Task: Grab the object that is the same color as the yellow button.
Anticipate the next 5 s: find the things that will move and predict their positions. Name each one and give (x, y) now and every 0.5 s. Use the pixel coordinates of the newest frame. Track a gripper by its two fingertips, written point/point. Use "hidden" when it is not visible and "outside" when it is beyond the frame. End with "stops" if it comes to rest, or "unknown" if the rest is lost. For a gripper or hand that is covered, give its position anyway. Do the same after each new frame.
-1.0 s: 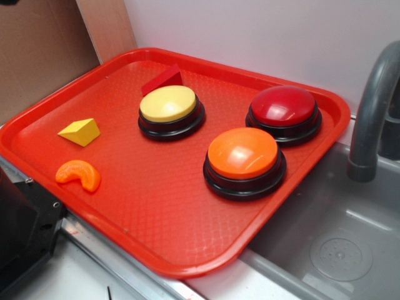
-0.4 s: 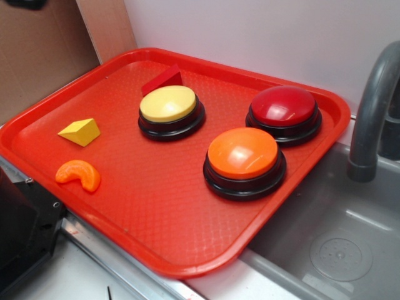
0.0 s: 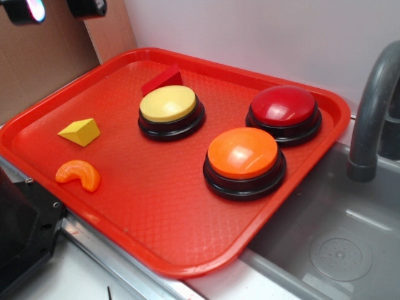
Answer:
robot's right gripper: (41, 25)/(90, 20) (16, 69)/(69, 53) (36, 110)/(82, 90) (66, 137)/(110, 119) (85, 141)/(110, 130) (80, 102)/(93, 96) (44, 84)/(79, 76) (37, 78)/(67, 94) (74, 93)/(93, 114) (93, 114)/(109, 138) (85, 117)/(101, 137)

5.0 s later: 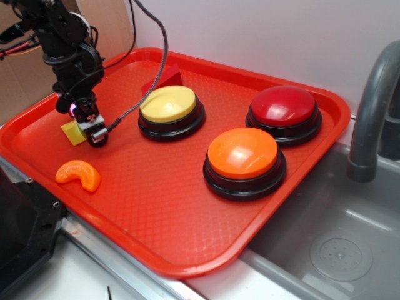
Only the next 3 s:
robot's right gripper: (85, 117)/(101, 137) (68, 86)/(95, 100) (37, 80)/(81, 79) (24, 98)/(72, 85) (49, 130)/(94, 116) (60, 142)/(96, 132) (59, 106)/(96, 99)

